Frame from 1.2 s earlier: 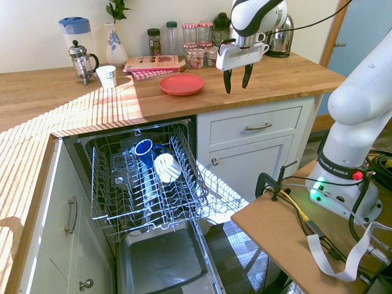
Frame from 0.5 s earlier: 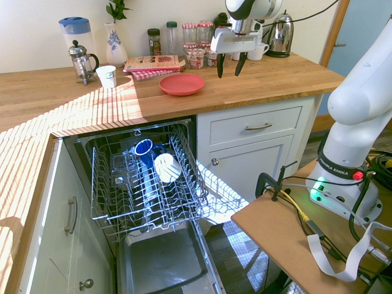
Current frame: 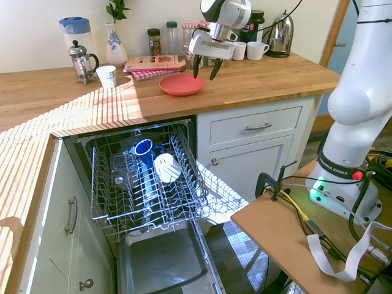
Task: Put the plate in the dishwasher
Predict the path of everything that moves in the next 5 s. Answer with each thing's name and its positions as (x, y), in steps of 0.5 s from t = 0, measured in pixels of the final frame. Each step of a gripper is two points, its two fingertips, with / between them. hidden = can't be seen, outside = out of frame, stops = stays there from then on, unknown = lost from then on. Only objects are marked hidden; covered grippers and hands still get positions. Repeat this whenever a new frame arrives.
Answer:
red plate: (182, 85) (182, 85) (176, 86) (170, 87) (167, 86) (147, 65) (131, 120) (125, 153) (131, 168) (138, 177) (142, 182)
robot gripper: (195, 78)/(211, 80) (190, 81)/(205, 83) (188, 83)/(198, 84) (187, 86)/(192, 84) (186, 83)/(189, 81) (164, 52)/(166, 49) (138, 97)/(141, 95) (124, 131)/(127, 129) (125, 152)/(127, 149) (130, 165)/(132, 162) (134, 173)/(136, 170)

